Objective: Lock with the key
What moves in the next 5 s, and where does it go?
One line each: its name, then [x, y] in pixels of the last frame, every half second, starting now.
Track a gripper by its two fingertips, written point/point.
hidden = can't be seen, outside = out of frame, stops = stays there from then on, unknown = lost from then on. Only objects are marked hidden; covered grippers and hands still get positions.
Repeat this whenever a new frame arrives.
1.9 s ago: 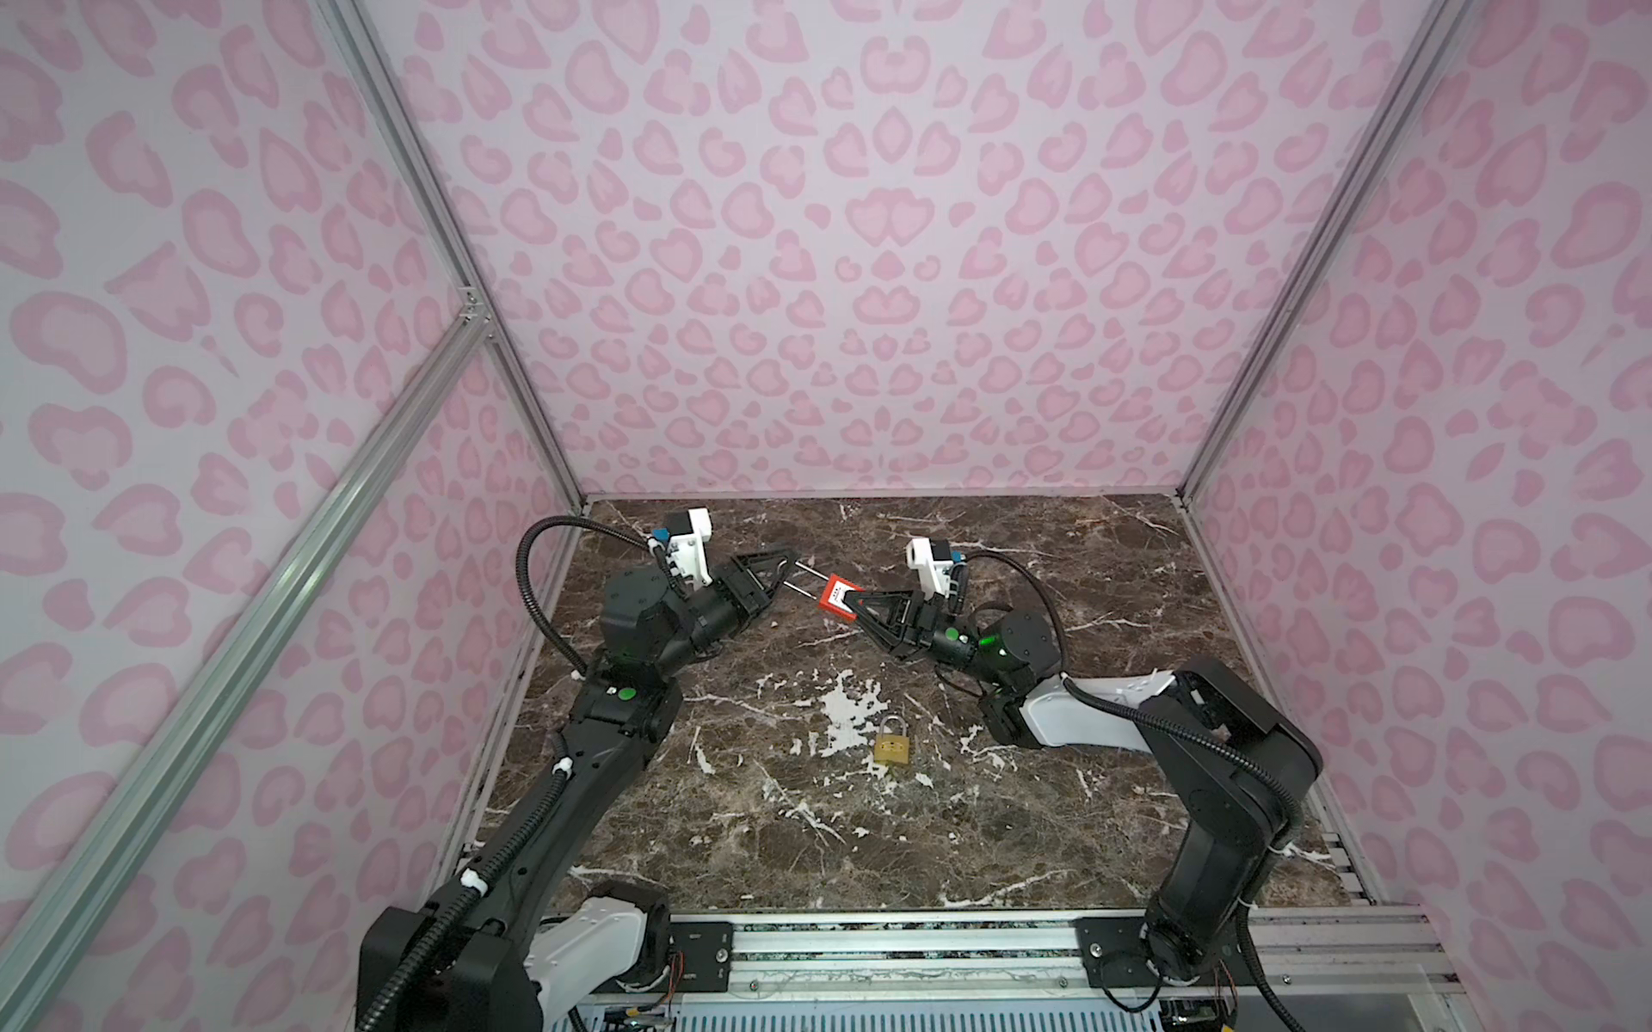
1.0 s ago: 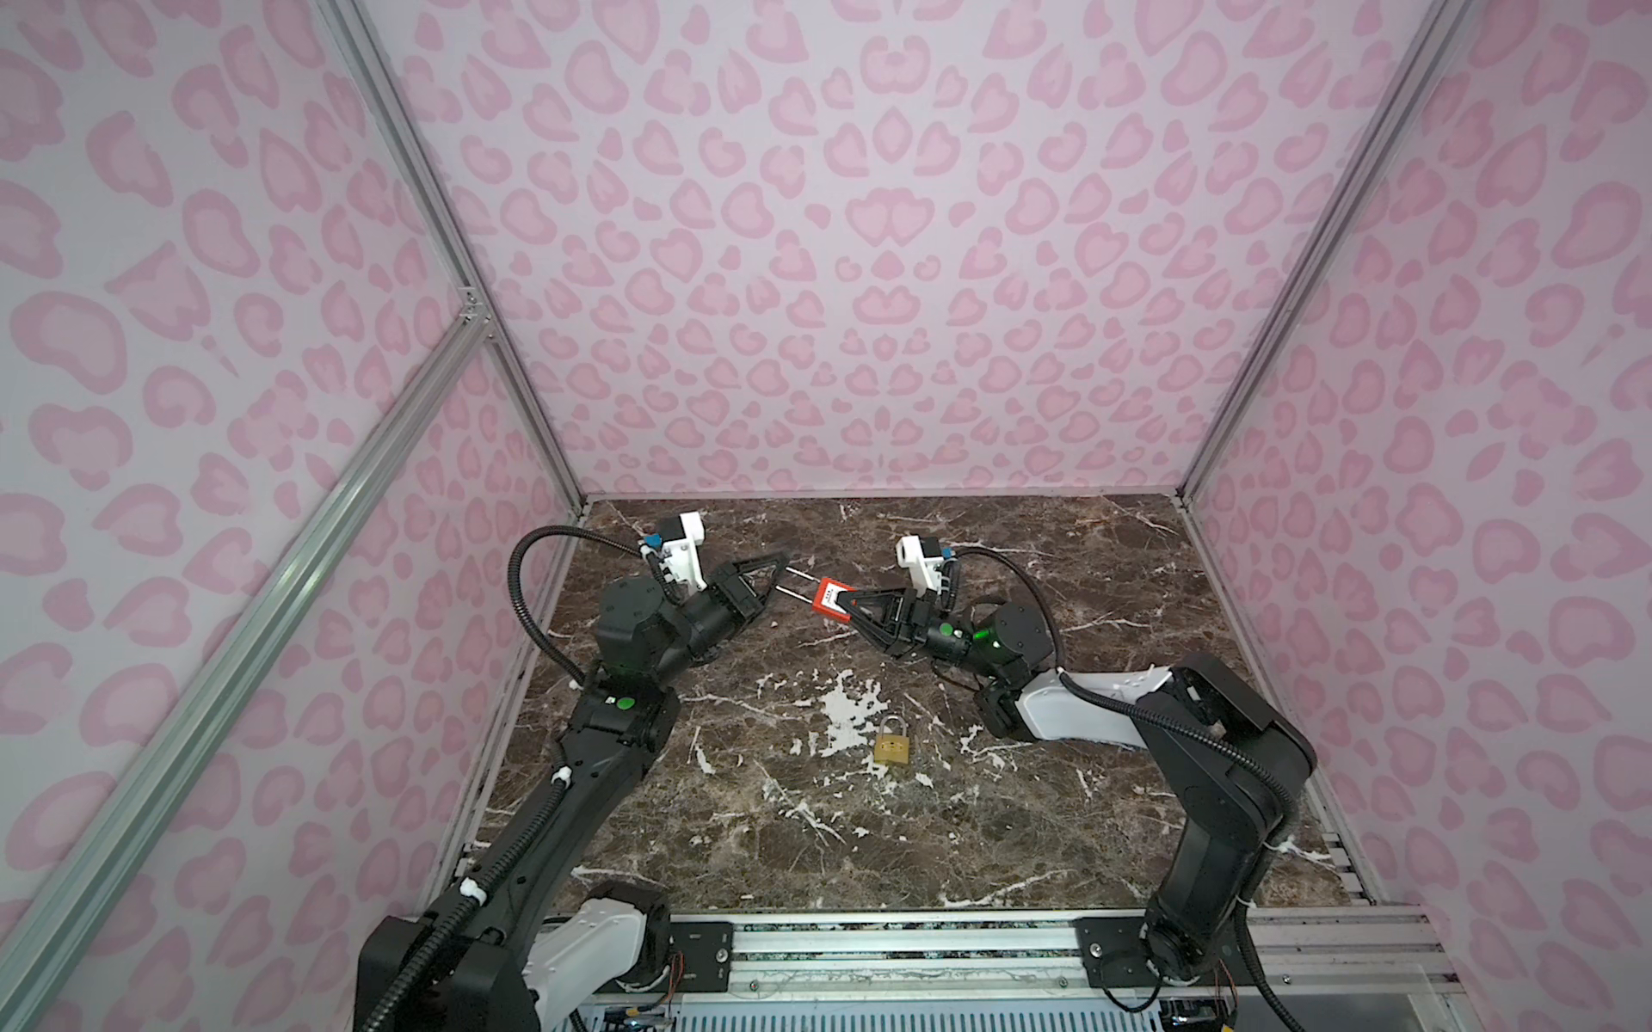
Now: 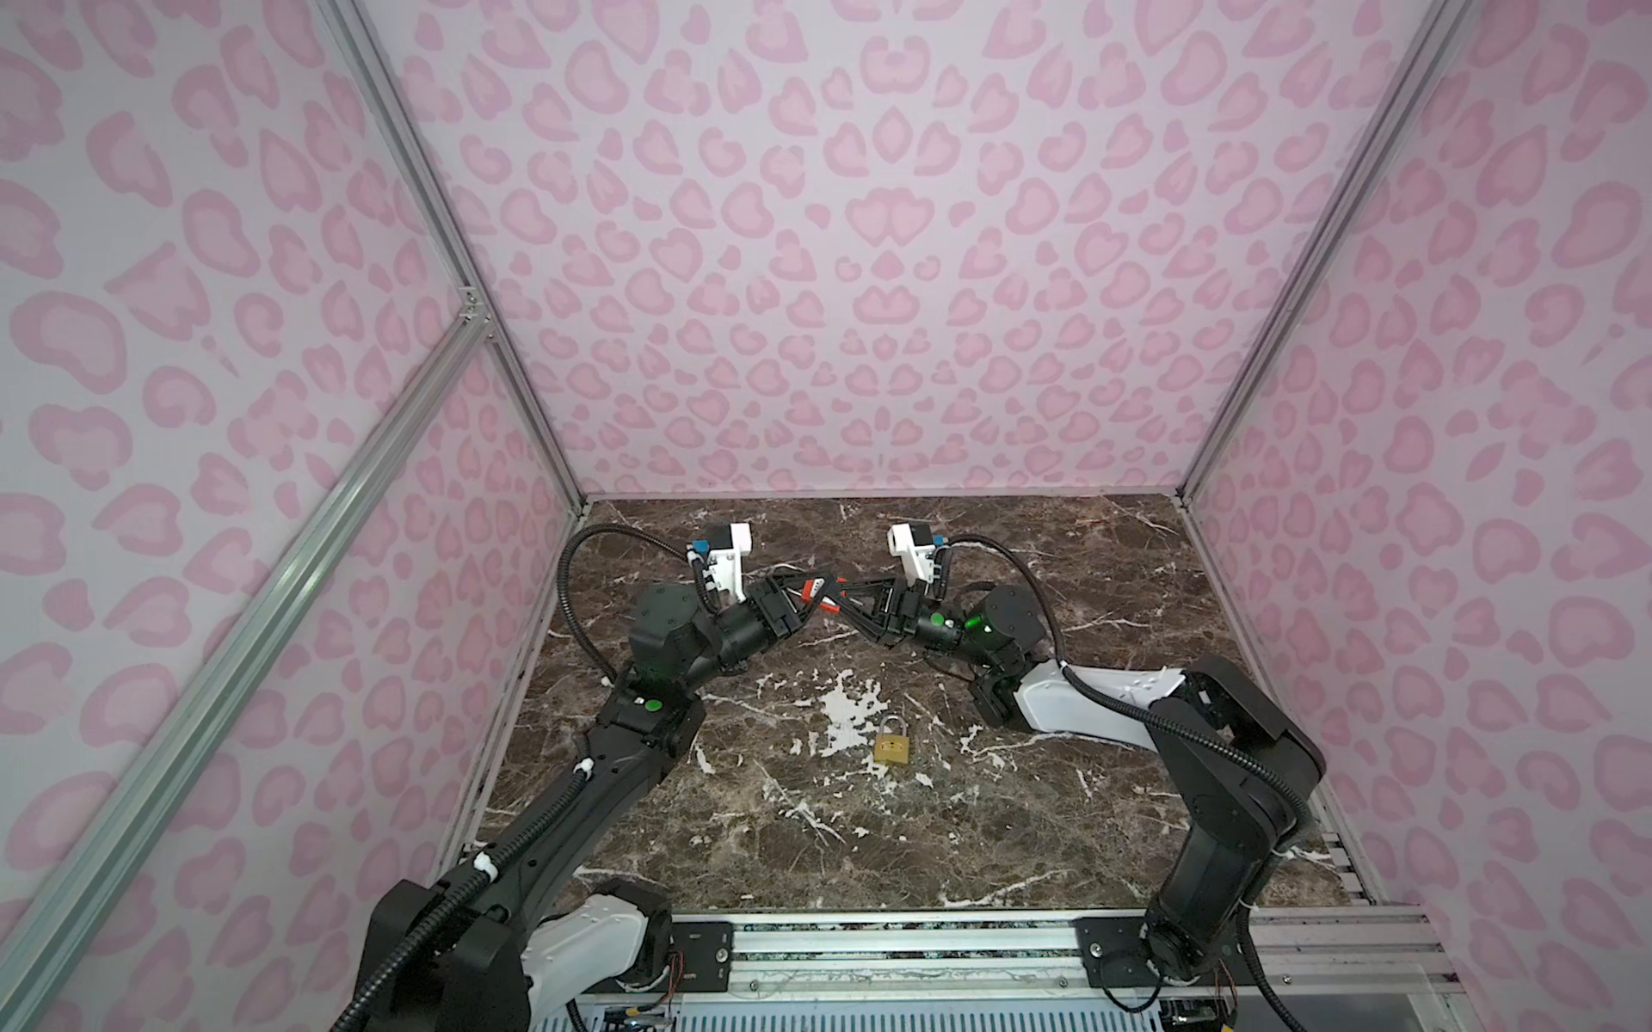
red padlock: [816, 596] [818, 593] [821, 592] [823, 591] [823, 592] [823, 595] [823, 605] [826, 617] [834, 625] [842, 632] [918, 687]
small key: hidden hidden hidden [852, 602] [852, 605] [854, 608] [854, 615] [869, 620] [907, 616] [945, 611] [997, 621]
robot's left gripper: [825, 582]/[833, 575] [832, 572]/[835, 570] [831, 572]/[835, 568] [831, 574]/[835, 570] [831, 575]/[835, 571] [831, 576]/[835, 572] [829, 583]/[832, 579] [823, 593]/[826, 589] [803, 577]/[807, 572] [846, 619]/[852, 614] [941, 677]/[950, 675]
robot's right gripper: [827, 589]/[825, 593] [831, 588]/[828, 593] [849, 589]/[843, 602] [852, 597]/[846, 607] [852, 607]/[850, 610] [852, 606]/[852, 607] [854, 615]/[854, 615] [862, 626]/[862, 626] [890, 624]/[890, 624] [950, 612]/[950, 612] [1008, 628]/[1009, 629]

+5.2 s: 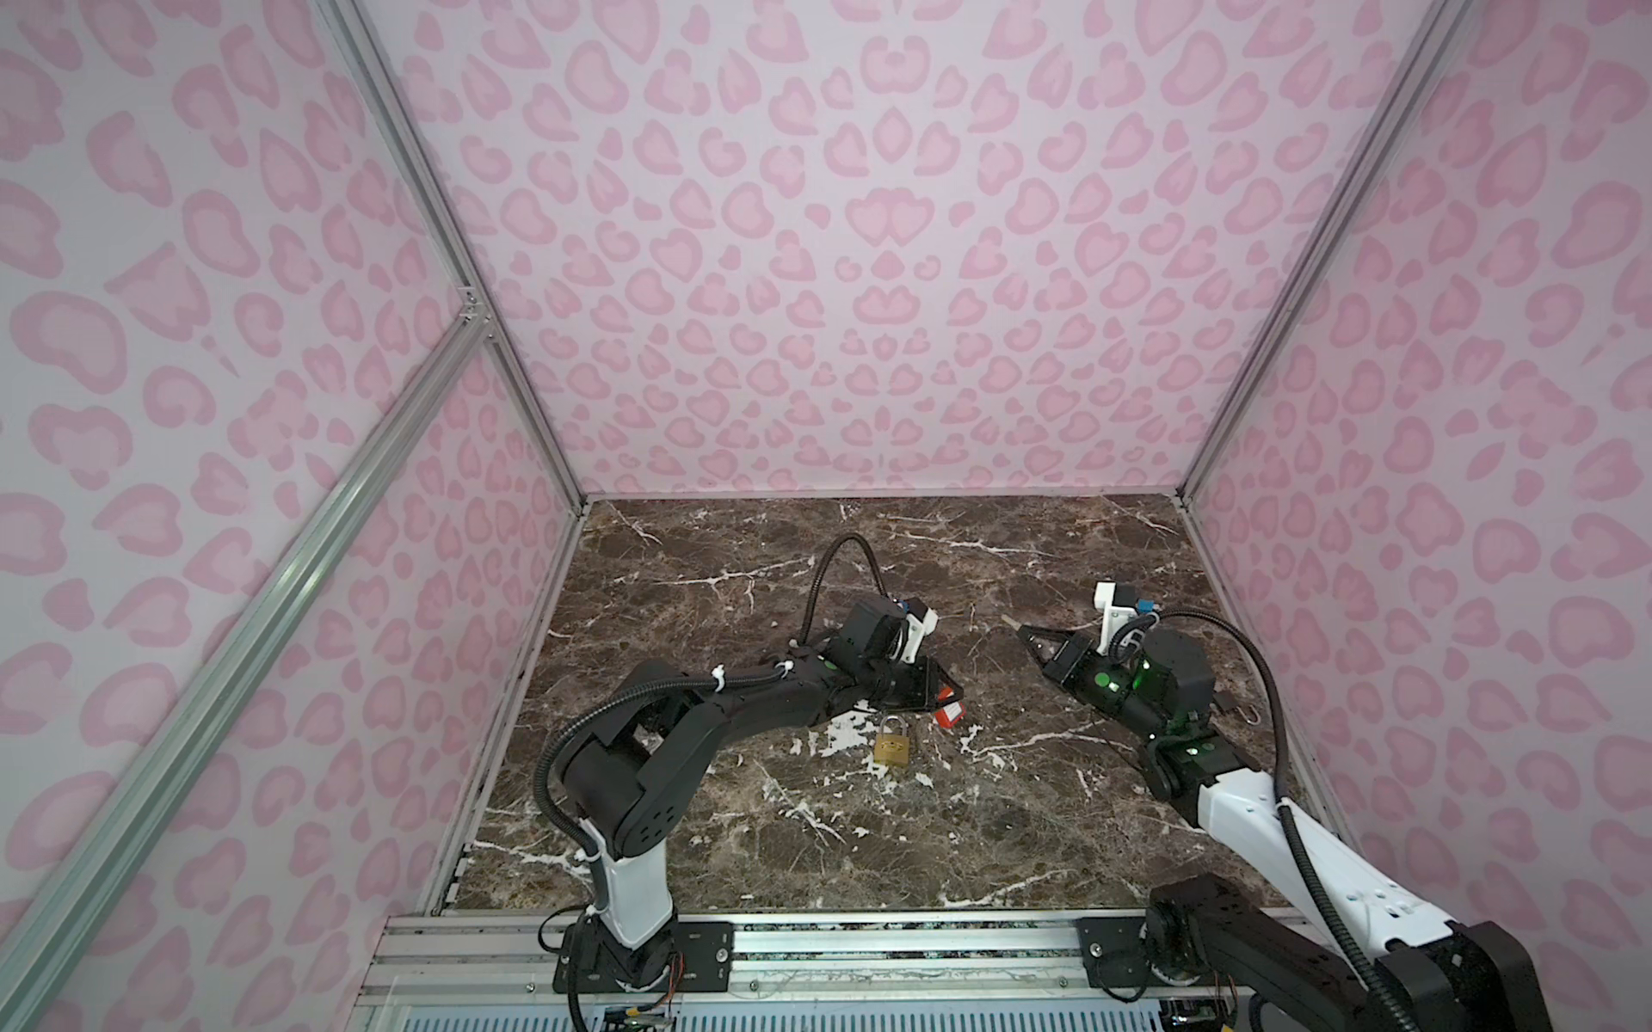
red padlock: [942, 704] [952, 724] [950, 736] stops
robot's left gripper: [952, 695]/[962, 694] [961, 715]/[971, 715] [959, 728]/[969, 728] [956, 732]/[966, 732] [951, 731]/[968, 732] [944, 724]/[969, 726] [937, 717]/[964, 721] [934, 703]/[963, 706] [946, 693]/[973, 695] stops

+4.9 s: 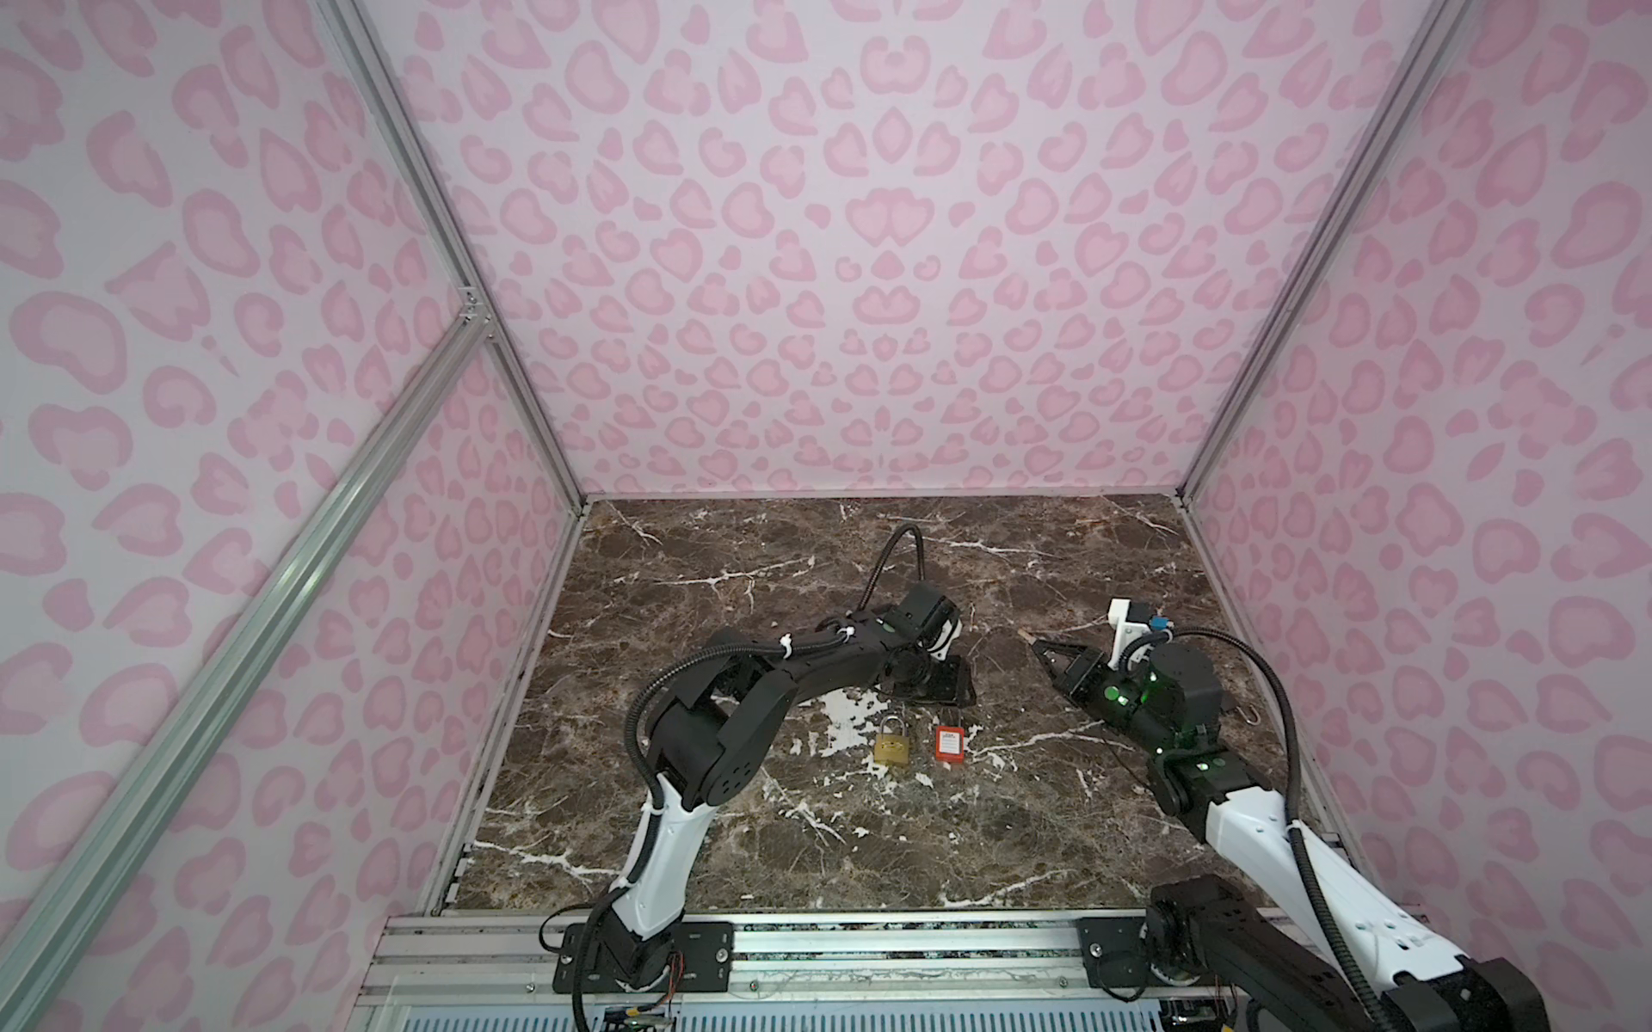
small key: [1027, 640] [1027, 642] [1027, 642] [1027, 642] [1027, 642] [1027, 659] [1006, 706] [995, 722] [984, 722] stops
robot's left gripper: [949, 701]/[976, 702] [943, 696]/[973, 699] [939, 689]/[972, 695] [932, 694]/[970, 708] [927, 697]/[962, 711] [930, 669]/[971, 683] [908, 653]/[952, 663] stops
robot's right gripper: [1035, 645]/[1036, 645] [1036, 648]/[1037, 648] [1037, 648]/[1037, 648] [1036, 648]/[1037, 649] [1036, 648]/[1037, 649] [1037, 663]/[1038, 664] [1006, 716]/[1007, 716] [1001, 728]/[1002, 729] [992, 729]/[993, 730] [978, 721]/[995, 748] [985, 704]/[1015, 741]

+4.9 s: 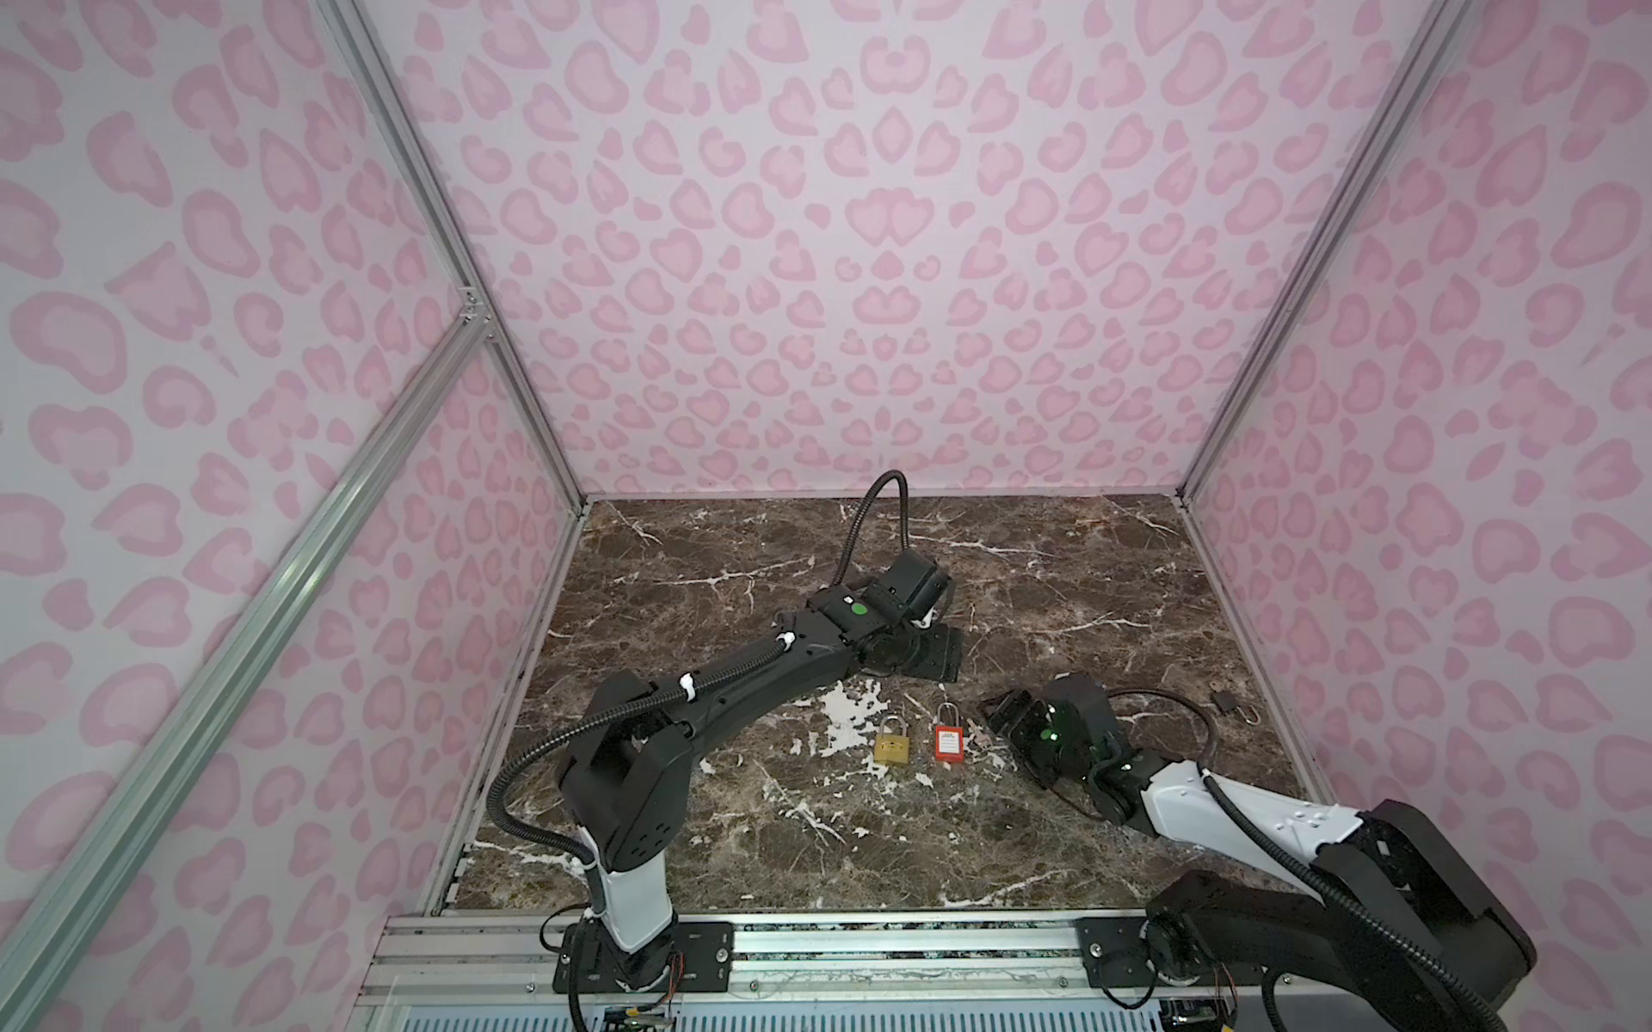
robot's right gripper: [981, 707]/[1010, 745] [982, 717]/[992, 728] [979, 732]/[981, 735] [981, 735]/[990, 744] [1080, 676]/[1115, 709] [1197, 674]/[1238, 713] [1223, 679]/[1255, 706] [1226, 691]/[1246, 713] [1216, 690]/[1240, 715] [1206, 690]/[1222, 707] [1165, 673]/[1186, 693]

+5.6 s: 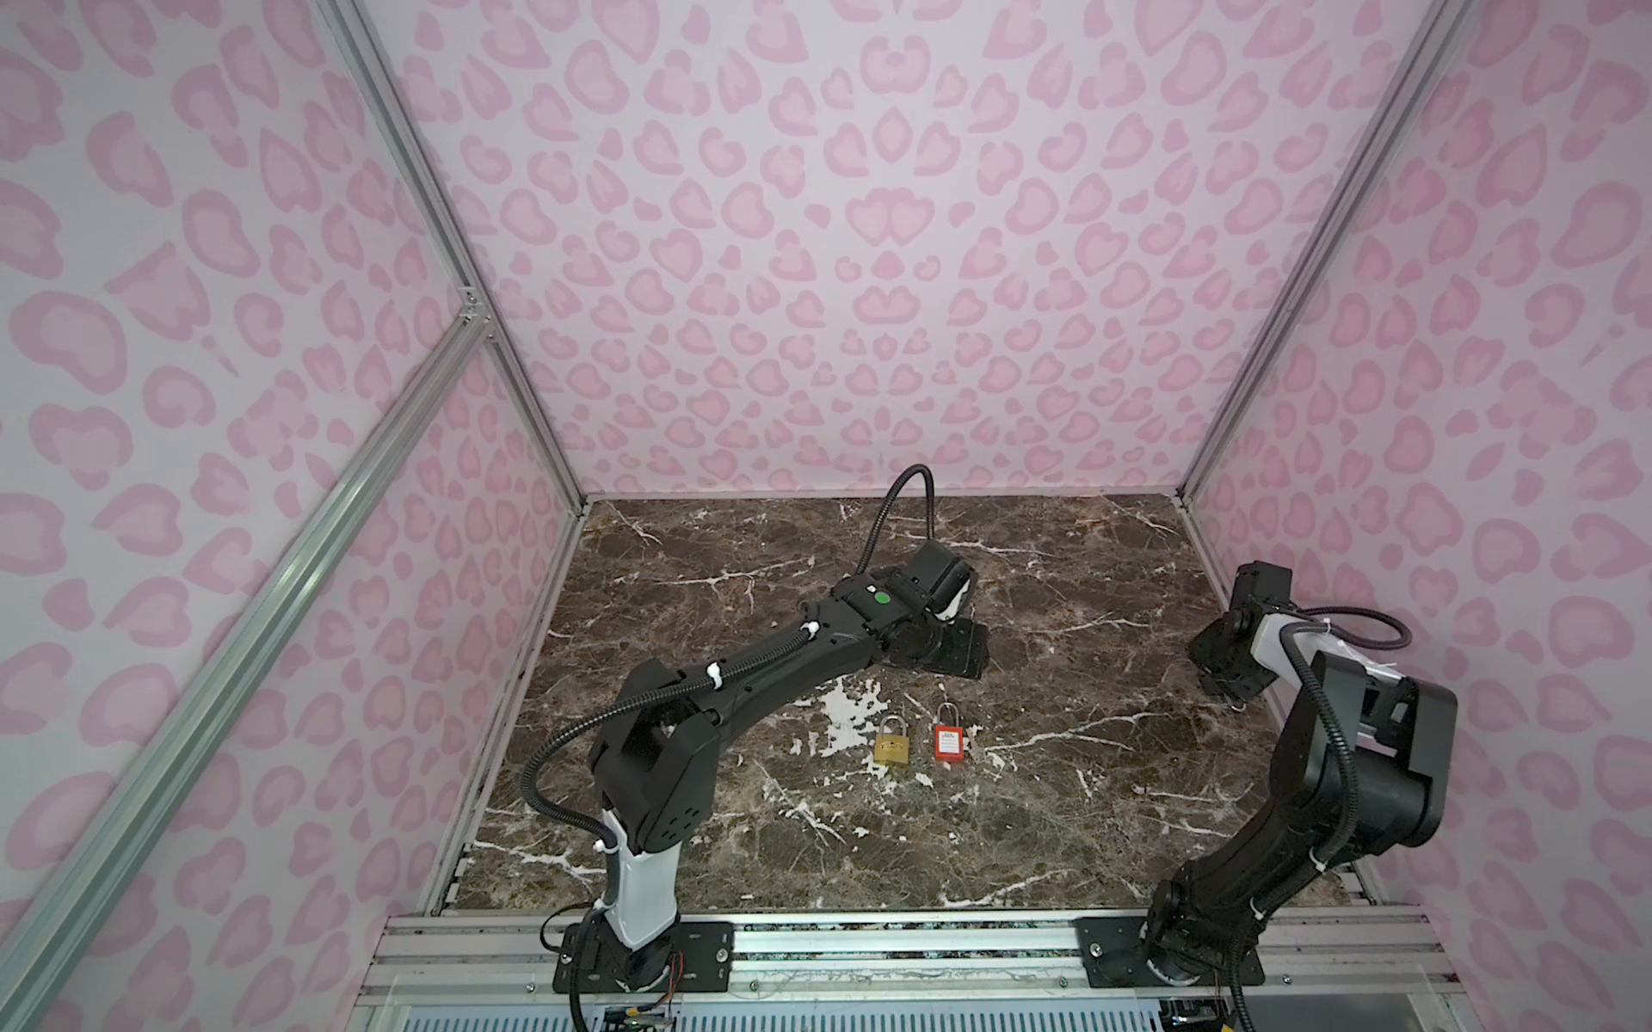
small dark padlock: [1213, 686] hidden hidden hidden [1174, 653] [1177, 653] [1142, 636] [1049, 632] [1014, 646] [1007, 657] [1007, 663]
robot's left gripper: [942, 654]/[988, 661] [940, 659]/[986, 666] [936, 662]/[982, 669] [936, 659]/[982, 667] [941, 650]/[988, 658] [939, 652]/[986, 660] [931, 649]/[977, 655] [897, 657]/[944, 663] [883, 654]/[929, 658] stops
robot's right gripper: [1208, 665]/[1230, 685] [1204, 677]/[1224, 697] [1187, 664]/[1202, 681] [1156, 653]/[1174, 670] [1171, 638]/[1193, 658] [1174, 641]/[1196, 660] [1142, 626]/[1163, 642] [1035, 619]/[1055, 629] [997, 663]/[1024, 671] [1001, 642]/[1030, 650] [1005, 658]/[1033, 666]

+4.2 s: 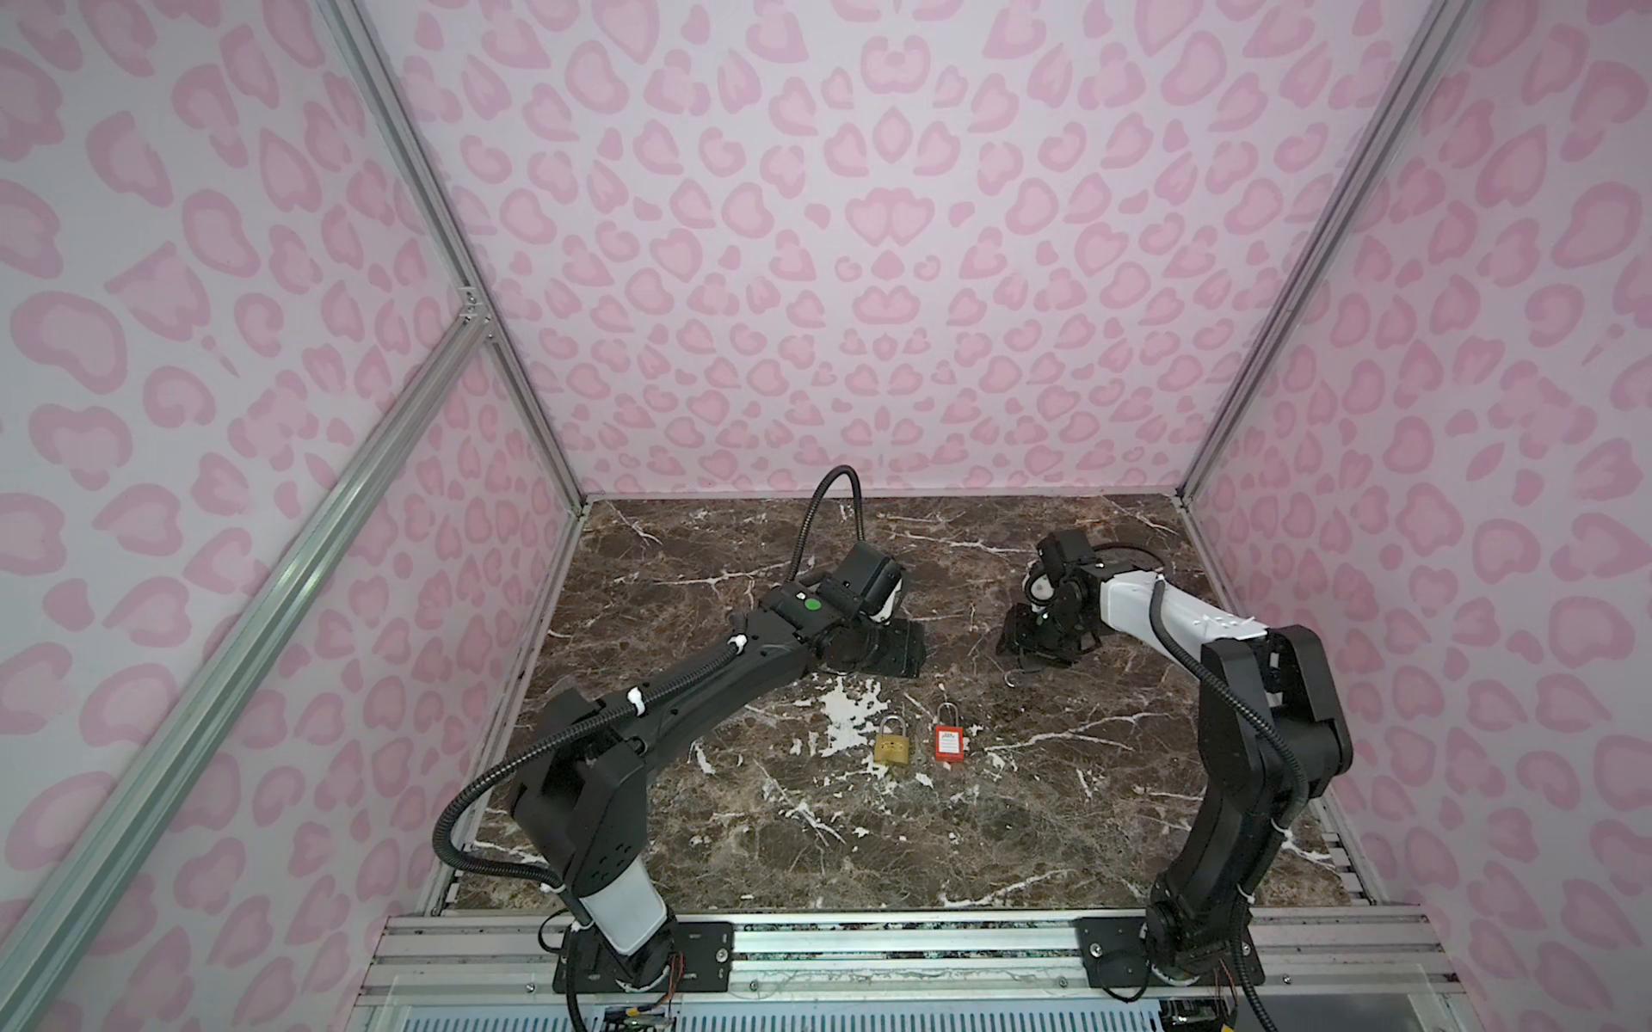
small dark padlock: [1007, 653] [1007, 659] [1007, 666] [1012, 668] [1007, 673] [1006, 671] [997, 661] [975, 665] [956, 668] stops
robot's left gripper: [878, 653]/[924, 657] [873, 654]/[920, 657] [875, 655]/[922, 658] [883, 656]/[929, 658] [896, 668]/[940, 667] [900, 675]/[943, 670] [928, 665]/[965, 654] [940, 659]/[973, 648] [937, 655]/[970, 644] [946, 653]/[963, 648] [953, 648]/[955, 647]
robot's right gripper: [999, 652]/[1027, 660] [1002, 645]/[1031, 653] [1008, 663]/[1036, 670] [1011, 671]/[1037, 673] [1014, 678]/[1037, 676] [1021, 684]/[1037, 682] [992, 658]/[1008, 658] [964, 670]/[978, 670] [959, 672]/[973, 671] [949, 673]/[963, 670] [944, 671]/[957, 668]

